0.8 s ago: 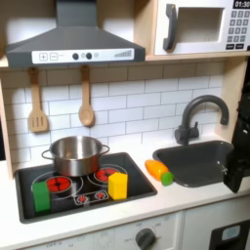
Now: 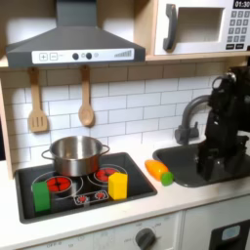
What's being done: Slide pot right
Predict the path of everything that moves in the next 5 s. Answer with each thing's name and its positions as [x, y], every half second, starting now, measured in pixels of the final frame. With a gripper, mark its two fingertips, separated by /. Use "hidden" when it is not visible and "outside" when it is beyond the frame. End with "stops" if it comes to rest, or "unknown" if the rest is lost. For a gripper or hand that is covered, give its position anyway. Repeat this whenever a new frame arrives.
gripper: [203, 178]/[223, 173] [179, 166]/[199, 161] [154, 152]/[173, 147] [135, 144]/[154, 139] [121, 145]/[139, 141] [110, 143]/[129, 139] [100, 146]/[118, 142] [90, 149]/[107, 144] [82, 147]/[100, 142] [78, 146]/[96, 141] [76, 150]/[93, 145]

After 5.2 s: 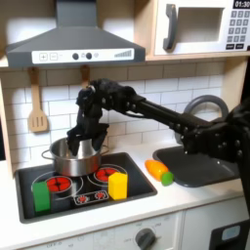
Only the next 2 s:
silver pot: [76, 156] [76, 156] [83, 156] [93, 155] [103, 155]
gripper: [75, 153]/[92, 148] [75, 158]/[92, 153] [83, 155]/[100, 151] [94, 159]/[111, 154] [104, 158]/[121, 153]

